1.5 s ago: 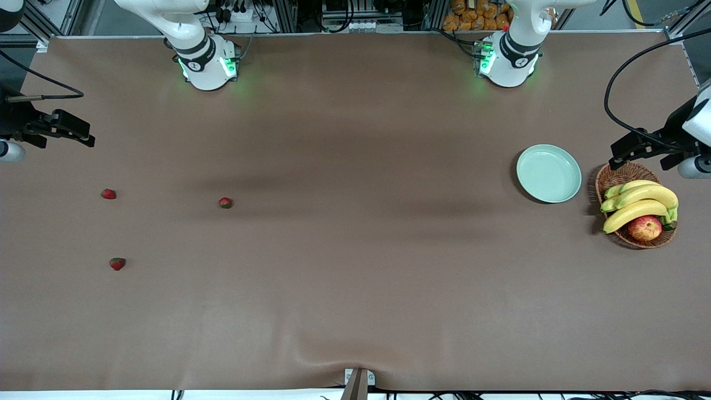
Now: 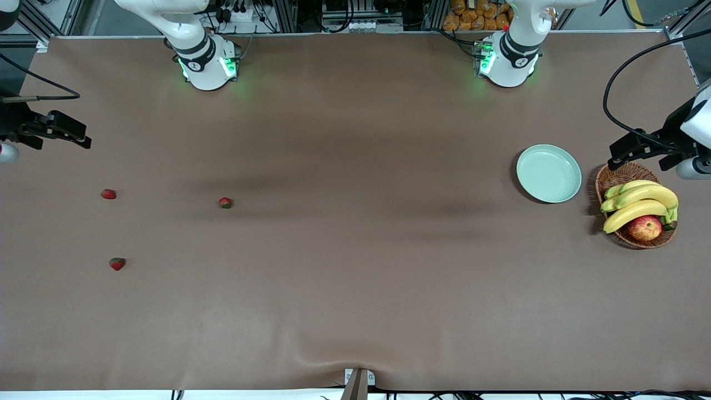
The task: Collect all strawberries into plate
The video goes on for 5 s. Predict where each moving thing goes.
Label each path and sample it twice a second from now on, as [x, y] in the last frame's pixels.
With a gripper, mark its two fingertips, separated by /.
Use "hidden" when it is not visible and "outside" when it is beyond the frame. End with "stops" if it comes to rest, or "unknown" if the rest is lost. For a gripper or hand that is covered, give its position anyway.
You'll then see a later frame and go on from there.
robot's left gripper: [612, 167]/[659, 167] [609, 167]/[656, 167] [604, 171]/[650, 170] [602, 172]/[648, 172] [601, 173]/[646, 173] [599, 174]/[645, 174] stops
robot's right gripper: [44, 145]/[89, 144] [33, 143]/[79, 143] [30, 142]/[76, 142] [35, 145]/[80, 145] [85, 191]/[122, 191] [152, 204]/[184, 200] [181, 202]/[211, 196] [203, 206]/[231, 198] [210, 201]/[237, 194] [211, 204]/[238, 197] [219, 203]/[228, 201]

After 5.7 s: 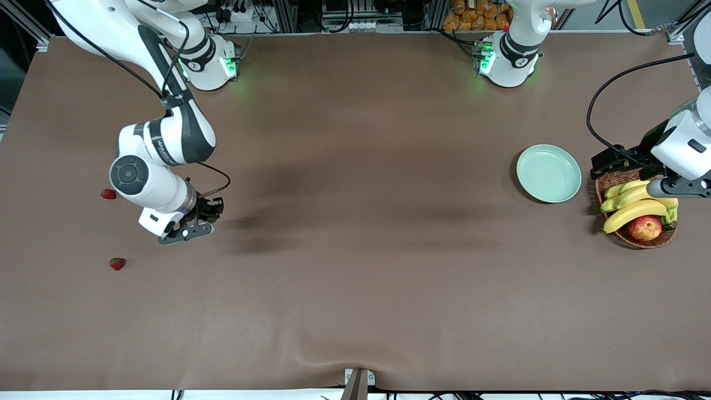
robot's left gripper: [594, 176]/[638, 176] [592, 177]/[636, 177] [592, 177]/[636, 177] [588, 179]/[632, 180] [581, 181]/[624, 182] [554, 187]/[594, 190] [509, 210]/[546, 214] [451, 230]/[485, 230] [420, 230]/[453, 231] [399, 231]/[430, 234] [398, 228]/[428, 231]
robot's right gripper: [206, 217]/[216, 214] [252, 223]/[262, 221] [320, 216]/[330, 216] [367, 211]/[377, 212] [392, 205]/[402, 206] [374, 220]/[399, 222] [281, 246]/[314, 251] [147, 270]/[178, 272] [92, 262]/[123, 264] [97, 264]/[125, 269] [100, 264]/[128, 268]

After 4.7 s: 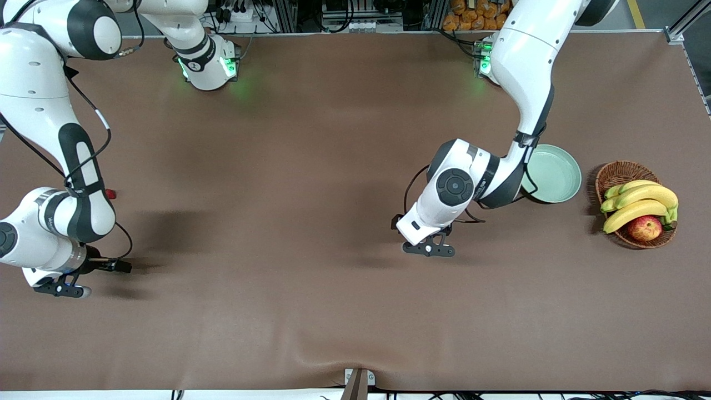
strawberry: hidden hidden [117, 263] [127, 263] [140, 262] [171, 251] [237, 229] [305, 213] [357, 205] [374, 206] [386, 207]
robot's left gripper: [400, 231]/[430, 234] [396, 226]/[425, 230] [398, 225]/[420, 228] [399, 225]/[420, 227] [400, 226]/[415, 227] [406, 225]/[416, 226] [438, 216]/[449, 216] [486, 195]/[498, 196] [535, 178]/[546, 179] [550, 175]/[560, 177] [541, 177]/[551, 178]
robot's right gripper: [98, 265]/[127, 269] [101, 263]/[129, 267] [106, 261]/[127, 264] [115, 261]/[125, 262] [129, 262]/[139, 262] [170, 249]/[180, 248] [238, 224]/[248, 226] [303, 206]/[314, 210] [362, 200]/[371, 204] [386, 202]/[394, 205] [384, 206]/[393, 210]

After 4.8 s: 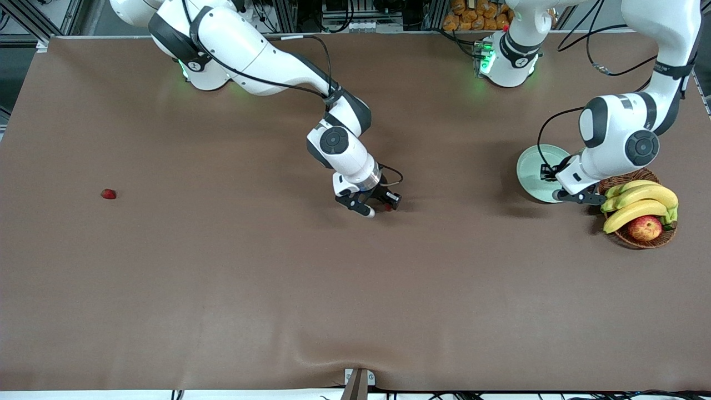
robot's left gripper: [543, 178]/[553, 179] [537, 175]/[554, 177] [532, 185]/[561, 190] [498, 209]/[531, 213] [426, 210]/[458, 214] [378, 200]/[408, 204] [377, 204]/[404, 209] [376, 205]/[401, 209] [375, 203]/[393, 207] [380, 207]/[390, 208] [414, 213]/[425, 213]
robot's right gripper: [388, 204]/[395, 207] [371, 208]/[390, 218] [295, 211]/[323, 224] [184, 225]/[214, 233] [97, 222]/[127, 220] [96, 213]/[126, 204] [88, 207]/[118, 197] [87, 199]/[116, 190] [87, 196]/[115, 187] [91, 198]/[119, 189] [102, 196]/[113, 193]

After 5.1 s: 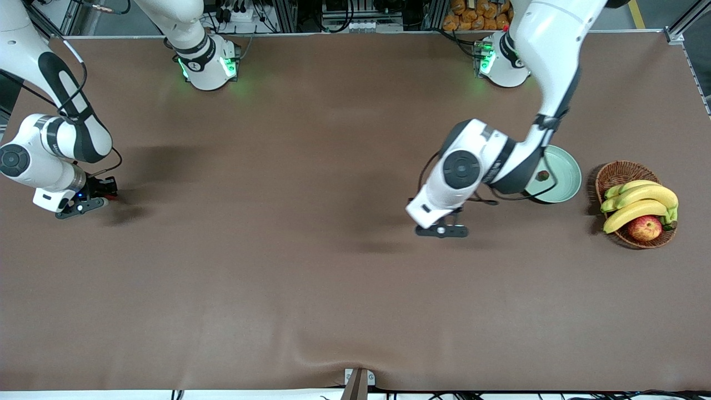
strawberry: [109, 194] [128, 211] [148, 227] [212, 219] [277, 211] [340, 203] [370, 208] hidden hidden [384, 213] [384, 213]
robot's left gripper: [425, 212]/[436, 213] [478, 196]/[489, 197] [529, 183]/[540, 184] [558, 181]/[568, 183] [551, 188]/[565, 191] [558, 185]/[587, 191] [547, 190]/[579, 196] [506, 204]/[539, 209] [459, 217]/[491, 220] [408, 220]/[439, 224] [370, 210]/[400, 216]
robot's right gripper: [103, 196]/[112, 193] [101, 210]/[112, 206] [141, 231]/[152, 226] [216, 225]/[227, 222] [285, 206]/[296, 206] [334, 204]/[344, 205] [370, 206]/[380, 209] [373, 213]/[389, 218] [312, 223]/[344, 231] [228, 234]/[266, 237] [127, 207]/[170, 205]

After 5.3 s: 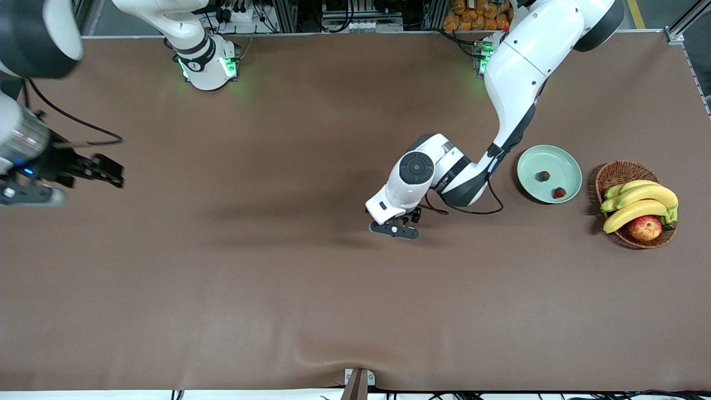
robot's left gripper: [374, 216]/[402, 221] [370, 212]/[395, 217] [375, 213]/[389, 216] [384, 215]/[394, 217] [418, 215]/[428, 217] [461, 205]/[472, 207] [492, 189]/[503, 190] [533, 183]/[544, 185] [530, 177]/[540, 179] [522, 175]/[549, 182] [528, 197]/[559, 205]
robot's right gripper: [75, 184]/[120, 184] [31, 150]/[80, 148] [35, 147]/[84, 144] [25, 148]/[74, 144] [27, 148]/[75, 144] [27, 149]/[76, 145] [31, 151]/[80, 146] [39, 153]/[87, 147] [43, 155]/[90, 148] stops

